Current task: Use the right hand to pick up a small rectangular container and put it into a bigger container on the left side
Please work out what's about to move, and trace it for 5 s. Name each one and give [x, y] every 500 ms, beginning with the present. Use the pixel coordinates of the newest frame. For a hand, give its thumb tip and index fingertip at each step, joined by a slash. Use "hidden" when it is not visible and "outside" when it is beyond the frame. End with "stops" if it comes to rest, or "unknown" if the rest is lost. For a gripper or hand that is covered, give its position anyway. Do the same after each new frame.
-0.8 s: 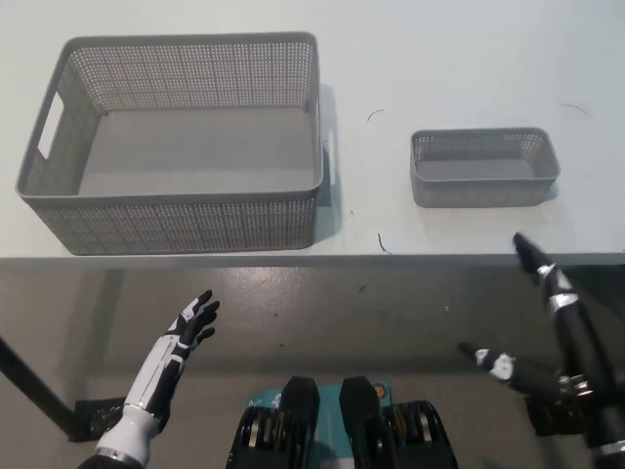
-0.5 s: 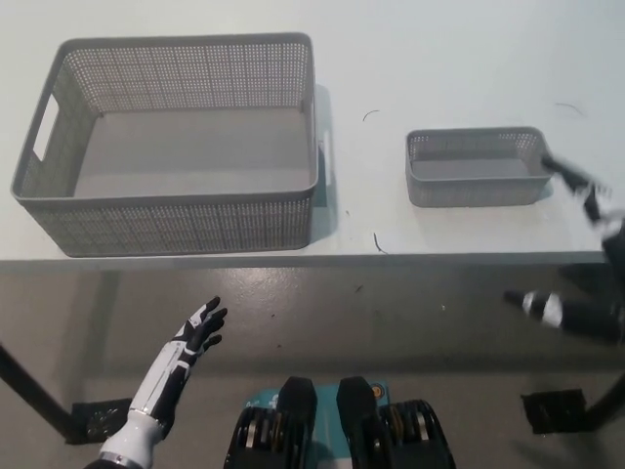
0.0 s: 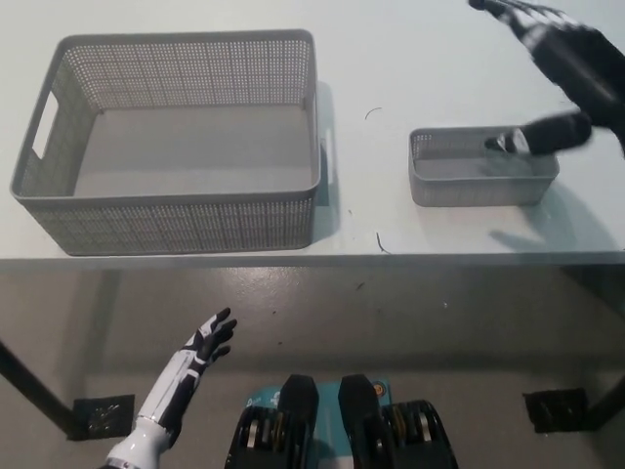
small gray rectangular basket: [483, 166] [483, 166] [483, 166] [483, 166] [484, 168] [484, 170] [484, 165] [479, 155] [464, 78] hidden [203, 0]
left robot hand: [208, 337]/[228, 310] [212, 351]/[232, 323] [214, 358]/[235, 330] [215, 360]/[237, 332] [215, 360]/[238, 332] [216, 359]/[239, 331] [217, 357]/[240, 330] [218, 358]/[240, 331] [218, 352]/[241, 325] [219, 348]/[242, 320] [222, 346]/[246, 320]
right robot hand: [485, 144]/[470, 3] [468, 151]/[452, 47] [464, 164]/[451, 82] [470, 181]/[458, 106] [468, 189]/[449, 120] [466, 198]/[448, 127] [467, 195]/[459, 127] [455, 180]/[467, 115] [437, 98]/[462, 43] outside [145, 0]/[170, 0]

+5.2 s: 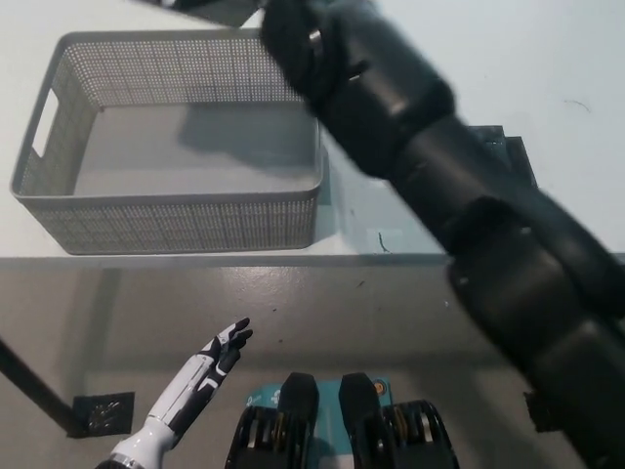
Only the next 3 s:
small gray rectangular basket: [203, 0] [180, 55] [205, 154] [211, 175] stops
left robot hand: [225, 345]/[248, 320] [229, 341]/[253, 316] [234, 337]/[259, 312] [235, 336]/[262, 311] [235, 342]/[261, 318] [236, 347]/[262, 322] [239, 340]/[265, 316]
right robot hand: [145, 0]/[170, 0] [149, 72]/[166, 9] [118, 42]/[138, 2] outside [387, 0]/[412, 0] [463, 329]/[511, 232] [433, 407]/[477, 308]

